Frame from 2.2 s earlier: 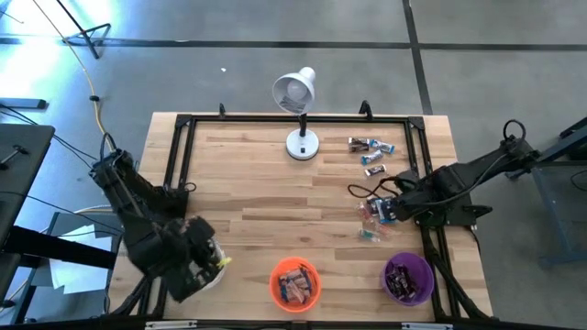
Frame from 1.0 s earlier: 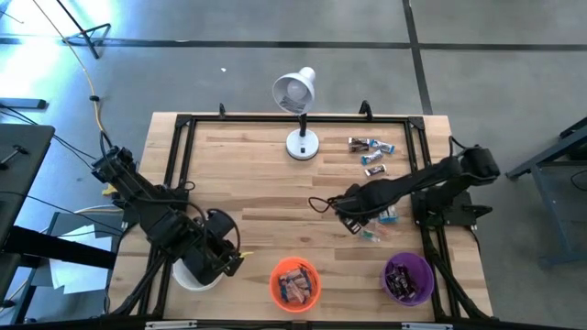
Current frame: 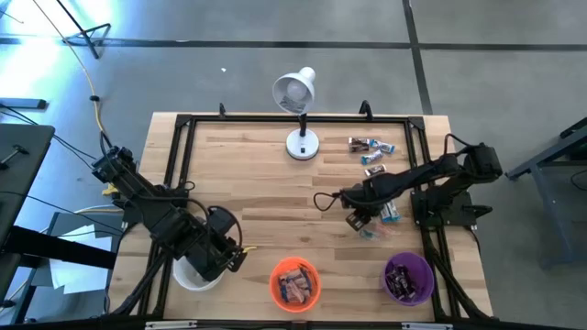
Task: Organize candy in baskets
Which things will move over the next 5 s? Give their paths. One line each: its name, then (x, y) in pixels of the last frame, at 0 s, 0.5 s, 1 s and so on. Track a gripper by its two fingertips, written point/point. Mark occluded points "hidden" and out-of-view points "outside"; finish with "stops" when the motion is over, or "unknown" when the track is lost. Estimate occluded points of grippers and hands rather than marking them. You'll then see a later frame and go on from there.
pink candy in clear wrapper: hidden hidden (332, 197) (292, 204) (254, 232) (230, 240) (213, 249) (210, 256) (209, 255) (207, 263) (208, 264)
robot's left gripper: (231, 244)/(235, 248) (232, 245)/(236, 248) (216, 221)/(220, 224) (222, 189)/(225, 192) (222, 175)/(225, 178) (212, 154)/(216, 157) (207, 149)/(210, 152) (207, 149)/(210, 152) (207, 149)/(210, 152) (207, 149)/(210, 152) (208, 158)/(211, 161)
robot's right gripper: (362, 219)/(367, 215) (359, 219)/(359, 219) (328, 201)/(328, 201) (289, 208)/(289, 208) (253, 236)/(253, 236) (230, 242)/(230, 242) (211, 252)/(211, 252) (212, 262)/(212, 262) (209, 259)/(210, 258) (209, 262)/(211, 257) (227, 259)/(230, 254)

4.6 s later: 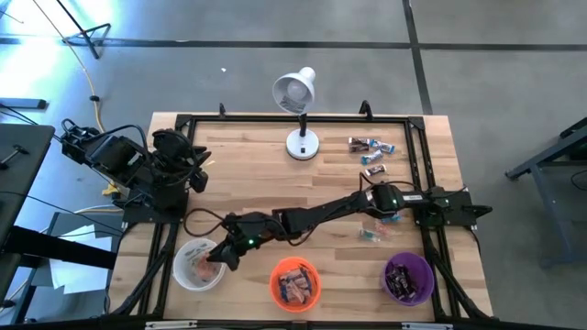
robot's left gripper: (207, 149)/(210, 152) (208, 158)/(211, 161) (207, 153)/(209, 157) (202, 144)/(205, 148) (204, 137)/(207, 140) (212, 138)/(216, 140) (216, 140)/(220, 142) (216, 140)/(220, 141) (216, 140)/(220, 141) (217, 142)/(221, 144) (219, 150)/(222, 152)
robot's right gripper: (208, 260)/(211, 255) (242, 256)/(245, 251) (308, 238)/(312, 232) (347, 243)/(350, 236) (360, 242)/(364, 236) (367, 242)/(369, 236) (367, 241)/(369, 235) (363, 239)/(364, 234) (364, 235)/(364, 235) (362, 234)/(362, 234) (357, 223)/(357, 223)

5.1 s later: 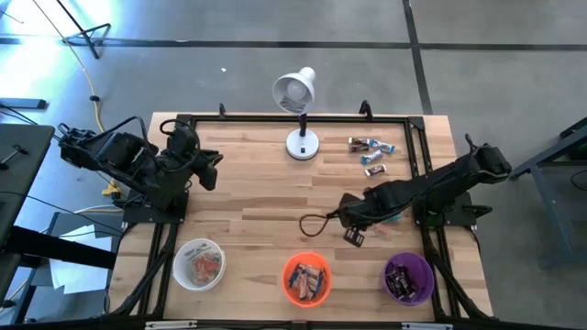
green candy in clear wrapper: hidden hidden hidden hidden (205, 244) (206, 250) (207, 259) (215, 258) stops
robot's left gripper: (219, 153)/(222, 155) (215, 164)/(217, 167) (205, 168)/(207, 171) (198, 161)/(200, 165) (197, 157)/(199, 161) (197, 156)/(199, 160) (198, 155)/(200, 159) (197, 158)/(200, 162) (198, 155)/(200, 159) (199, 151)/(201, 154) (204, 151)/(207, 154)
robot's right gripper: (352, 222)/(352, 222) (313, 221)/(313, 221) (270, 221)/(270, 221) (238, 219)/(238, 219) (215, 241)/(215, 241) (207, 259)/(207, 259) (207, 263)/(209, 258) (224, 261)/(227, 255) (289, 245)/(292, 239) (317, 224)/(319, 217) (343, 224)/(347, 218)

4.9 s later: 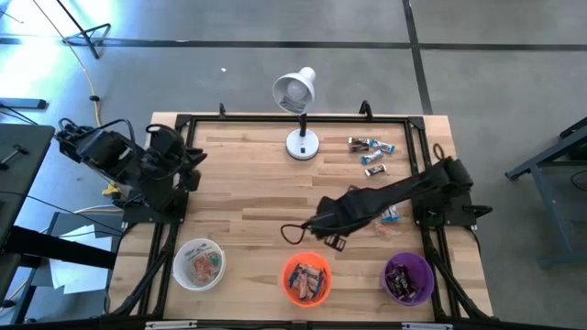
pink candy in clear wrapper: (382, 229) hidden hidden hidden hidden hidden hidden hidden hidden hidden (217, 240)
robot's left gripper: (203, 152)/(206, 154) (206, 139)/(210, 141) (207, 128)/(211, 129) (210, 122)/(214, 123) (214, 126)/(218, 127) (215, 127)/(219, 129) (217, 133)/(220, 135) (216, 136)/(219, 139) (213, 142)/(216, 145) (215, 150)/(217, 154) (215, 151)/(218, 155)
robot's right gripper: (339, 223)/(343, 216) (358, 228)/(362, 222) (372, 227)/(376, 222) (381, 233)/(384, 228) (379, 234)/(382, 229) (375, 234)/(377, 232) (360, 237)/(360, 237) (321, 207)/(321, 207) (272, 212)/(272, 212) (234, 224)/(234, 224) (218, 240)/(218, 240)

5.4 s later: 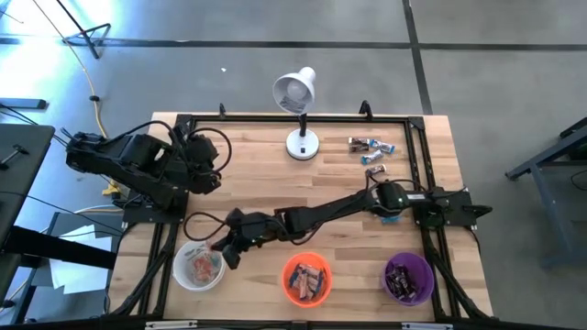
pink candy in clear wrapper: (211, 247) (207, 253) (207, 257) stops
robot's left gripper: (215, 150)/(218, 154) (215, 147)/(217, 151) (215, 148)/(217, 152) (213, 149)/(216, 153) (211, 148)/(214, 152) (210, 142)/(213, 145) (208, 133)/(212, 136) (207, 131)/(211, 134) (211, 135)/(215, 137) stops
robot's right gripper: (213, 248)/(213, 248) (209, 258)/(209, 258) (209, 262)/(212, 257) (223, 250)/(225, 248) (281, 222)/(284, 220) (328, 209)/(331, 207) (369, 196)/(372, 194) (390, 208)/(393, 206) (393, 209)/(396, 207) (391, 215)/(400, 209) (385, 220)/(392, 212)

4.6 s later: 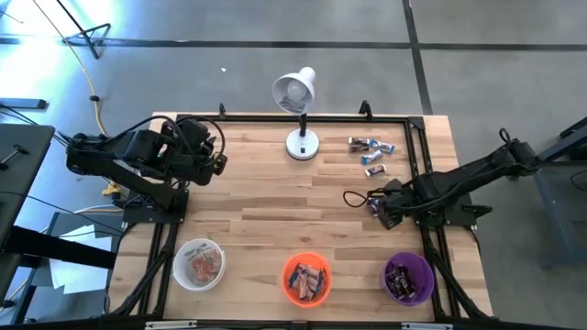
robot's right gripper: (391, 216)/(400, 210) (386, 220)/(392, 212) (388, 217)/(395, 210) (388, 208)/(396, 201) (389, 211)/(397, 204) (383, 217)/(389, 210) (399, 214)/(399, 213) (387, 215)/(387, 215) (346, 233)/(346, 232) (310, 272)/(310, 271) (310, 276)/(313, 268)

